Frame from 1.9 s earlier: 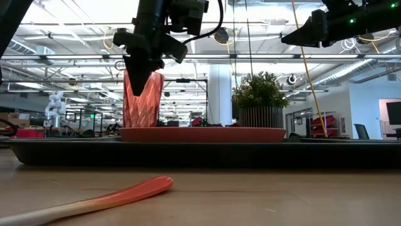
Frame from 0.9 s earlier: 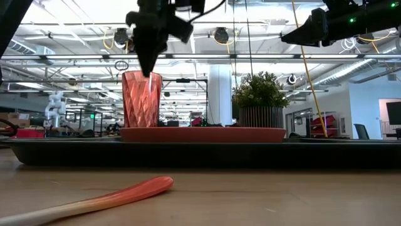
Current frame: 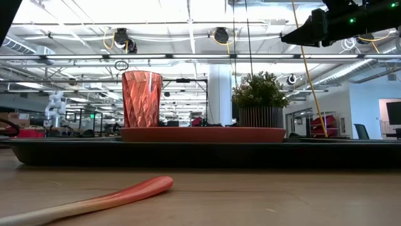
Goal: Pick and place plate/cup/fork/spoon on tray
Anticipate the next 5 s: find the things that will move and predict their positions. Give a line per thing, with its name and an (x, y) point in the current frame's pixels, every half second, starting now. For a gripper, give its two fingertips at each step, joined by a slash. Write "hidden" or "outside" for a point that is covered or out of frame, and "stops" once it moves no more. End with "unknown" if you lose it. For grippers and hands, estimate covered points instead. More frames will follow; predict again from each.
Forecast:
fork with red handle: hidden hidden hidden hidden hidden hidden hidden hidden hidden (128, 1) (203, 23)
robot's left gripper: outside outside outside outside (71, 6)/(69, 4) outside outside outside outside outside (217, 51)/(217, 50)
robot's right gripper: (282, 40)/(287, 43) (280, 41)/(284, 43) (281, 48)/(284, 49) (281, 28)/(286, 29) (281, 17)/(286, 20) (280, 21)/(285, 24) (280, 25)/(284, 28) (280, 27)/(284, 30) (280, 28)/(284, 31) (281, 6)/(280, 15) outside

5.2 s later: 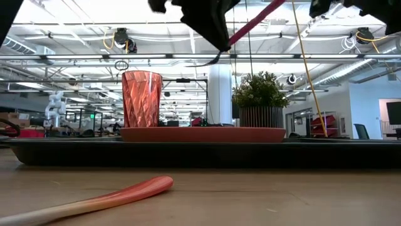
fork with red handle: (241, 33) (271, 40) (295, 74) (315, 97) (314, 117) (300, 141) stops
robot's left gripper: (227, 51)/(226, 51) (256, 59)/(255, 60) (301, 68)/(300, 69) (294, 116)/(292, 117) (315, 104)/(308, 110) (310, 100)/(303, 106) (292, 48)/(290, 51) (276, 28)/(285, 18) outside outside outside

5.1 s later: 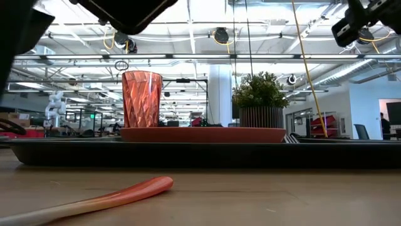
spoon with orange and white handle: (85, 205) (92, 205) (99, 205) (121, 202) (201, 187) (281, 172) (329, 163) stops
robot's left gripper: outside outside outside outside (313, 84)/(313, 84) (359, 52)/(362, 51) outside outside outside outside outside
robot's right gripper: outside outside outside outside outside/(349, 8) outside outside outside outside outside outside

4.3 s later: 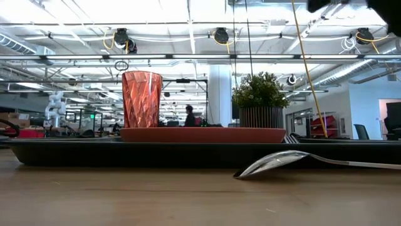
spoon with orange and white handle: (329, 163) (329, 163) (329, 163) (329, 163) (329, 163) (329, 163) (329, 163) (327, 165) (321, 176) stops
robot's right gripper: outside outside outside/(263, 7) outside (370, 9)/(365, 79) outside (398, 106)/(387, 142) outside outside outside outside

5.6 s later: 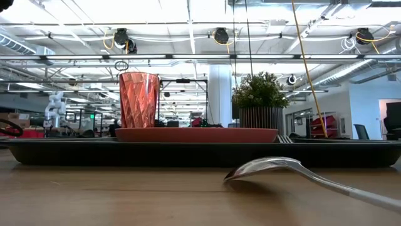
spoon with orange and white handle: (321, 180) (321, 180) (321, 180) (321, 178) (318, 113) hidden (355, 89) (346, 110) (333, 128) (308, 139) (306, 142)
robot's right gripper: outside outside (321, 140)/(344, 155) (295, 155)/(310, 163) (249, 27)/(250, 28) (336, 37)/(336, 37) (328, 93)/(328, 93) (315, 119)/(315, 119) (301, 122)/(303, 120) (291, 122)/(300, 116) (298, 151)/(308, 145)

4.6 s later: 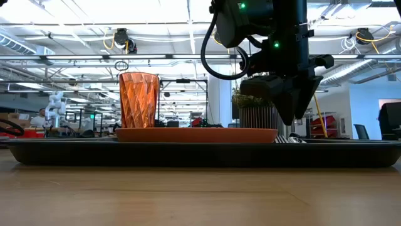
red-orange plate: (197, 136) (202, 136) (206, 136) (206, 136) (206, 136) (206, 136) (206, 136) (206, 136) (206, 136) (203, 136) (200, 136)
black tray: (202, 153) (208, 153) (212, 153) stops
fork with red handle: (289, 142) hidden hidden (297, 142) (297, 142) (297, 142) (297, 142) (296, 142) (295, 142) (291, 142) (288, 142)
robot's right gripper: (291, 122)/(300, 116) (300, 152)/(310, 145) (292, 141)/(302, 135) (302, 126)/(310, 119) (310, 138)/(318, 131) (306, 137)/(314, 130) (298, 132)/(307, 126) (294, 134)/(302, 128) (290, 135)/(299, 129) (302, 142)/(311, 136) (295, 122)/(305, 118)

